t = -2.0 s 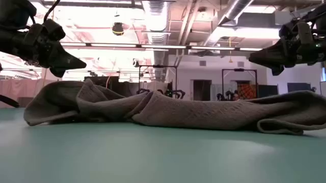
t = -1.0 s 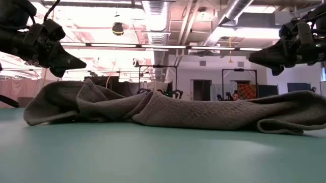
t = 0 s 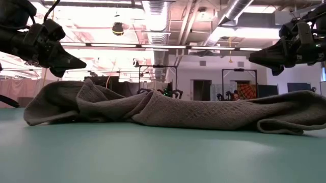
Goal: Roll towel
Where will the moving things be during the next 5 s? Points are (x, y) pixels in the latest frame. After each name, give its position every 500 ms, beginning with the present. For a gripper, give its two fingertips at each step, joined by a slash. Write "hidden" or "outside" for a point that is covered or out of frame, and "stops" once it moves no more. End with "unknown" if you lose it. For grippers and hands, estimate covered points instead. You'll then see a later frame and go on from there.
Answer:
left gripper: (86, 65)/(85, 64) (87, 65)/(85, 64) (87, 64)/(86, 63) (88, 60)/(87, 59) (92, 38)/(91, 36) (103, 47)/(101, 45) (118, 57)/(117, 55) (126, 60)/(128, 58) (118, 66)/(124, 65) (118, 67)/(124, 66) (116, 69)/(122, 68)
right gripper: (249, 59)/(250, 55) (249, 59)/(250, 55) (249, 59)/(250, 55) (249, 55)/(250, 51) (251, 35)/(252, 29) (244, 26)/(247, 19) (222, 45)/(222, 41) (203, 60)/(201, 58) (205, 70)/(201, 66) (214, 82)/(209, 78) (220, 95)/(217, 92)

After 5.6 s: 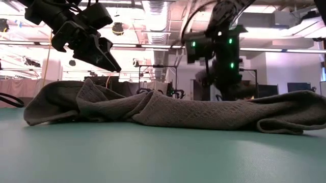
grey-brown towel: (176, 109) (186, 96) (191, 82) (189, 77) (181, 75) (169, 71) (156, 65) (141, 55) (153, 58) (168, 65) (160, 66)
left gripper: (114, 71)/(120, 71) (114, 71)/(120, 71) (123, 64)/(126, 62) (132, 41)/(134, 39) (127, 32)/(129, 30) (120, 28)/(123, 26) (114, 24)/(117, 22) outside outside outside outside
right gripper: (229, 111)/(226, 109) (209, 39)/(207, 37) outside outside outside outside outside outside outside outside outside

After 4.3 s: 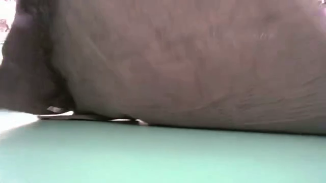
grey-brown towel: (166, 62) (171, 70) (144, 59) (153, 52) (125, 39) (129, 56) (144, 81) (151, 97) (138, 102) (134, 111) (158, 114)
left gripper: outside outside outside outside outside outside outside (99, 72)/(102, 71) (82, 73)/(87, 73) (74, 66)/(84, 69) (80, 73)/(86, 74)
right gripper: outside outside outside outside outside outside outside (246, 96)/(244, 94) (256, 101)/(252, 100) (222, 102)/(219, 100) (232, 114)/(230, 113)

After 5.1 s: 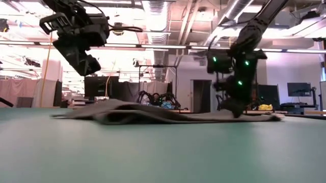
grey-brown towel: (164, 114) (178, 114) (179, 114) (180, 114) (199, 118) (209, 120) (211, 120) (216, 122) (222, 123) stops
left gripper: (83, 75)/(86, 75) (102, 68)/(106, 69) (125, 80)/(131, 80) (123, 113)/(130, 110) (104, 90)/(109, 90) (101, 88)/(105, 88) (107, 96)/(111, 95) (108, 86)/(112, 85) (109, 75)/(113, 75) (120, 83)/(125, 83) (139, 104)/(144, 103)
right gripper: (237, 117)/(234, 116) (235, 104)/(231, 102) (228, 103)/(225, 101) (229, 116)/(226, 115) (213, 79)/(210, 77) (245, 87)/(241, 85) (282, 112)/(278, 109) (274, 105)/(269, 102) (265, 97)/(260, 94) (278, 99)/(272, 95) (306, 106)/(299, 101)

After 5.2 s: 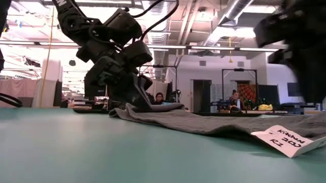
left gripper: (147, 113)/(151, 111) (147, 113)/(151, 111) (147, 113)/(151, 111) (147, 113)/(151, 111) (147, 113)/(151, 111) (147, 113)/(150, 112) (146, 113)/(150, 112) (147, 106)/(150, 104) (149, 94)/(151, 91) (150, 95)/(153, 93) (152, 97)/(155, 95)
right gripper: (317, 108)/(310, 104) (325, 113)/(325, 107) (325, 114)/(323, 108) (325, 122)/(323, 117) (325, 127)/(322, 124) (325, 122)/(323, 118) (325, 122)/(325, 119) (325, 117)/(325, 114) (325, 109)/(325, 105) (325, 112)/(323, 108) (325, 115)/(319, 110)

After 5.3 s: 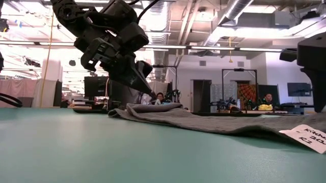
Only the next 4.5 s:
grey-brown towel: (228, 123) (230, 122) (233, 118) (233, 118) (232, 119) (230, 119) (227, 118) stops
left gripper: (153, 98)/(156, 96) (152, 96)/(155, 94) (149, 95)/(152, 93) (149, 95)/(151, 93) (157, 102)/(159, 100) (157, 113)/(161, 111) (152, 116)/(157, 114) stops
right gripper: (325, 117)/(317, 111) (325, 106)/(325, 103) (325, 96)/(324, 92) (325, 100)/(325, 96) (319, 95)/(313, 91) (320, 114)/(311, 109) (289, 117)/(282, 113) (247, 108)/(243, 105) (255, 127)/(245, 122) (255, 115)/(252, 112)

